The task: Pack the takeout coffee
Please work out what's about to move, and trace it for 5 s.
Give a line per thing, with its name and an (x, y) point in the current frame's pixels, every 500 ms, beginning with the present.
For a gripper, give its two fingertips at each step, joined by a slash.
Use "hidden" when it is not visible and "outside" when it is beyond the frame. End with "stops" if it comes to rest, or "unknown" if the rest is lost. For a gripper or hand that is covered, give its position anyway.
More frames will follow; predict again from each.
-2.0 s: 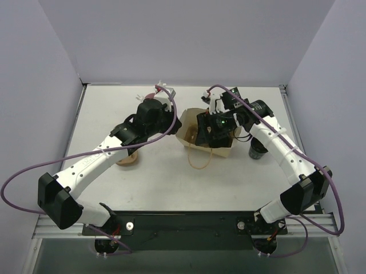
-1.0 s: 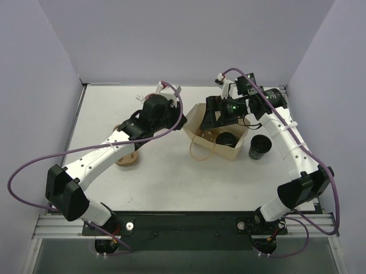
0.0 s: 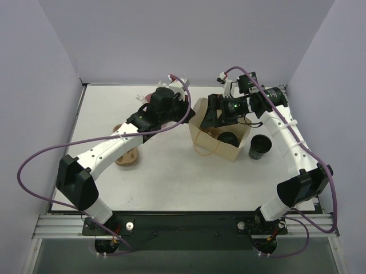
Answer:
brown paper bag: (220, 131) (207, 138) (197, 144) (196, 148) (196, 151) (197, 154) (198, 155) (198, 155) (198, 155) (198, 155) (199, 152)
coffee cup with black lid: (228, 141) (213, 145) (205, 149) hidden hidden (210, 162) stops
brown cardboard cup carrier: (217, 139) hidden hidden hidden hidden (196, 160) (196, 161) (196, 161) (196, 161) (196, 161) hidden
robot's left gripper: (194, 113)/(194, 113) (182, 125)/(182, 125) (170, 136)/(170, 136) (168, 139)/(168, 139) (168, 139)/(168, 139) (167, 140)/(167, 140) (168, 140)/(168, 140) (168, 140)/(168, 140) (168, 140)/(168, 140) (168, 140)/(168, 140) (158, 130)/(169, 131)
robot's right gripper: (202, 127)/(213, 126) (192, 136)/(203, 134) (182, 145)/(191, 144) (184, 151)/(193, 151) (188, 158)/(198, 158) (190, 159)/(199, 160) (192, 165)/(201, 166) (189, 169)/(198, 168) (191, 158)/(200, 157) (199, 156)/(210, 158) (202, 137)/(213, 137)

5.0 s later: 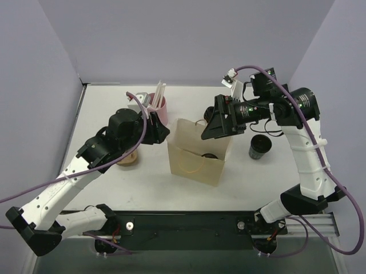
white wrapped straw: (155, 103) (155, 103) (155, 103) (155, 103) (155, 103) (152, 100) (150, 95) (151, 85) (168, 99) (172, 128) (195, 141)
robot's left gripper: (158, 130)/(169, 130) (133, 96)/(145, 93) (135, 103)/(144, 100) (143, 106)/(149, 104) (147, 107)/(147, 107) (146, 98)/(146, 98) (139, 94)/(139, 94) (135, 78)/(135, 78) (142, 100)/(142, 100) (147, 126)/(147, 126) (177, 133)/(178, 133)
robot's right gripper: (202, 137)/(213, 137) (215, 116)/(231, 115) (219, 120)/(236, 119) (215, 119)/(232, 117) (215, 117)/(232, 116) (218, 111)/(235, 110) (219, 106)/(236, 106) (225, 102)/(243, 104) (227, 100)/(245, 103) (229, 104)/(247, 106) (230, 113)/(248, 115)

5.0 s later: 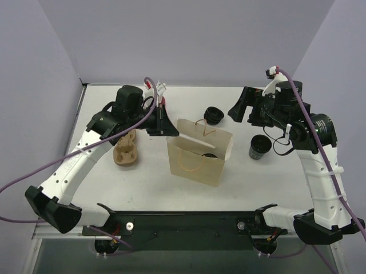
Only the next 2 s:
robot's left gripper: (177, 133)/(178, 133) (156, 117)/(173, 118) (139, 105)/(158, 108) (137, 102)/(156, 105) unknown

